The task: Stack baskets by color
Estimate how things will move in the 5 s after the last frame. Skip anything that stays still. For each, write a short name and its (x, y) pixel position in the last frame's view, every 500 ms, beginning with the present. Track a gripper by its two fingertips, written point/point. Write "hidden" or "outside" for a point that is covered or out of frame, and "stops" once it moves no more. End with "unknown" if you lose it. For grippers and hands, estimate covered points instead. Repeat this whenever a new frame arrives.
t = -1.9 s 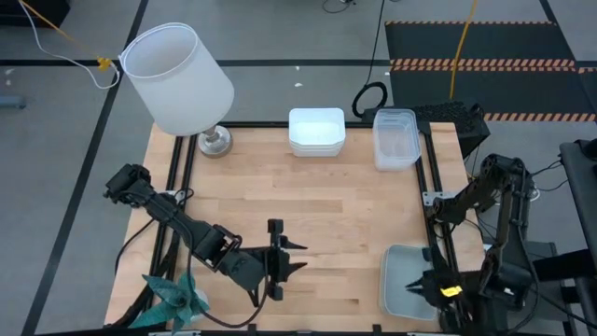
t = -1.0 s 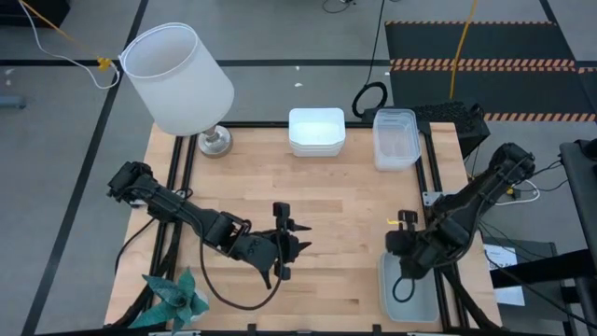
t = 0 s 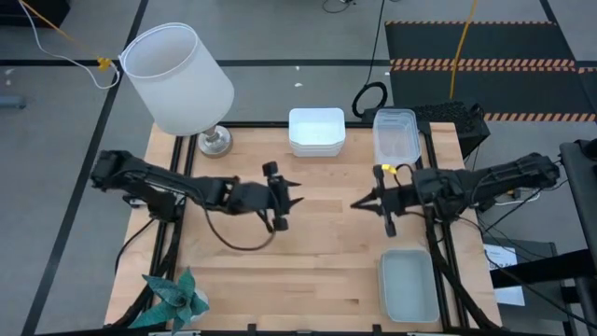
robot's left gripper: (302, 187)/(304, 199) (270, 176)/(273, 188) (258, 176)/(261, 187) (259, 183)/(261, 189) (257, 197)/(257, 197) (246, 204)/(246, 205) (240, 205)/(240, 205) (236, 208)/(235, 209) (236, 205)/(236, 205) stops
robot's right gripper: (351, 210)/(351, 210) (357, 200)/(357, 200) (360, 204)/(360, 204) (366, 206)/(366, 206) (366, 207)/(366, 207) (366, 207)/(366, 207) (367, 206)/(367, 206) (368, 206)/(368, 206) (370, 206)/(370, 206) (374, 205)/(374, 205) (375, 205)/(375, 205)

